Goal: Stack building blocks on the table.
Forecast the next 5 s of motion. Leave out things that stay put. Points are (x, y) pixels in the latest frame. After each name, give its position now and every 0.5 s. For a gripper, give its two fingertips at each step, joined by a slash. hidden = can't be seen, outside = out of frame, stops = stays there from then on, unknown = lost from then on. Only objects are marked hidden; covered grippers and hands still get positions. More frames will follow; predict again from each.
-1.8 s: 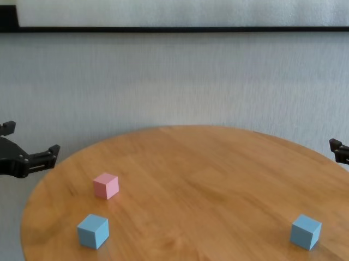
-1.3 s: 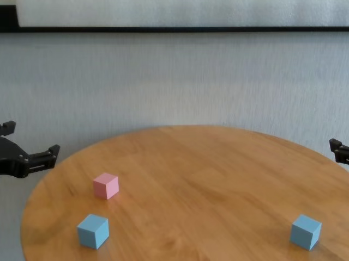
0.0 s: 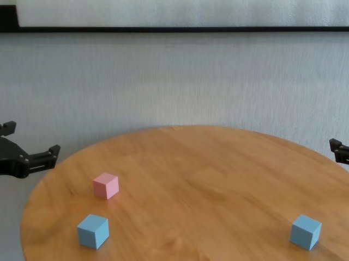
robot's left gripper: (12, 119)/(53, 141) (12, 119)/(53, 141) (17, 117)/(58, 139) (36, 120)/(75, 140) (53, 148)/(94, 165) (71, 166)/(113, 178) (78, 179)/(121, 191) (75, 191)/(118, 205) (69, 190)/(111, 206) (65, 189)/(107, 204) (67, 196)/(108, 210)

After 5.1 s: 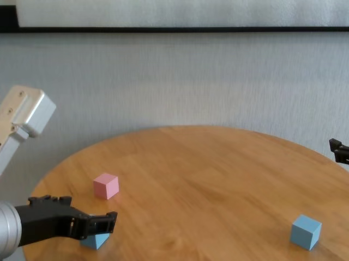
light blue cube: (93, 232) (93, 232) (93, 232) (93, 232) (91, 231) (92, 225) (95, 218) (98, 210) (125, 208) (158, 207) (182, 209)
robot's left gripper: (66, 198)/(108, 212) (63, 206)/(104, 222) (63, 210)/(104, 225) (61, 211)/(102, 226) (64, 212)/(99, 224) (70, 214)/(93, 222) (73, 212)/(90, 218) (89, 196)/(104, 205) (127, 186)/(139, 198) (166, 188)/(175, 203) (188, 190)/(196, 205)

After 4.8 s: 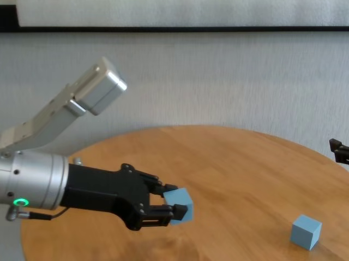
light blue cube: (178, 206) (187, 212) (196, 218) (201, 225) (200, 232) (199, 238) (200, 238) (200, 242) stops
robot's left gripper: (181, 189)/(189, 204) (196, 195)/(204, 209) (199, 202)/(207, 216) (202, 207)/(210, 221) (200, 215)/(208, 228) (198, 219)/(206, 233) (198, 218)/(207, 235) (195, 202)/(211, 228) (175, 158)/(200, 185) (132, 116)/(165, 140) (94, 95)/(132, 117)

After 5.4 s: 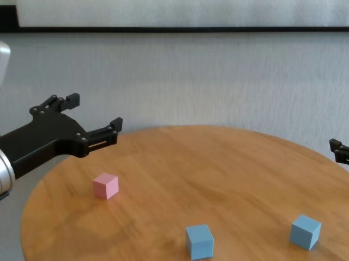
robot's right gripper: (326, 146)/outside (322, 173)/outside (328, 207)/outside (318, 222)/(346, 198) (306, 239)/(331, 213) (297, 242)/(323, 218) (290, 238)/(317, 216) (285, 239)/(313, 219) (282, 243)/(310, 222) (283, 243)/(309, 224) (287, 240)/(305, 227)

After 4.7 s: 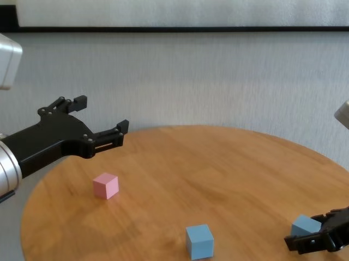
light blue cube: (306, 232) (305, 232) (305, 232) (298, 220) (280, 211) (256, 213) (233, 218) (214, 220) (204, 221) (200, 221) (200, 221)
robot's right gripper: (284, 242)/(308, 225) (289, 238)/(303, 228) (292, 235)/(302, 228) (285, 224)/(296, 216) (266, 215)/(278, 207) (241, 220)/(254, 213) (218, 223)/(231, 216) (199, 225)/(212, 217) (190, 228)/(203, 219) (185, 226)/(199, 218) (184, 225)/(197, 217)

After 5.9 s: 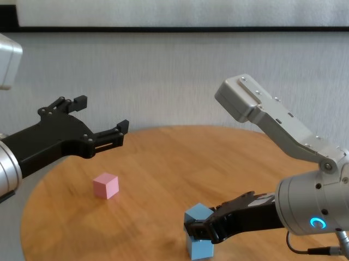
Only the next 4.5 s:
robot's left gripper: (83, 94)/(122, 115) (83, 94)/(122, 115) (83, 94)/(122, 115) (83, 94)/(122, 115) (83, 94)/(122, 115) (83, 94)/(122, 115) (83, 94)/(122, 115) (84, 94)/(122, 116) (88, 102)/(124, 121) (87, 118)/(122, 130)
robot's right gripper: (185, 227)/(198, 218) (181, 229)/(200, 217) (174, 232)/(206, 212) (175, 207)/(212, 188) (194, 148)/(233, 136) (218, 117)/(259, 104) (228, 117)/(267, 102) stops

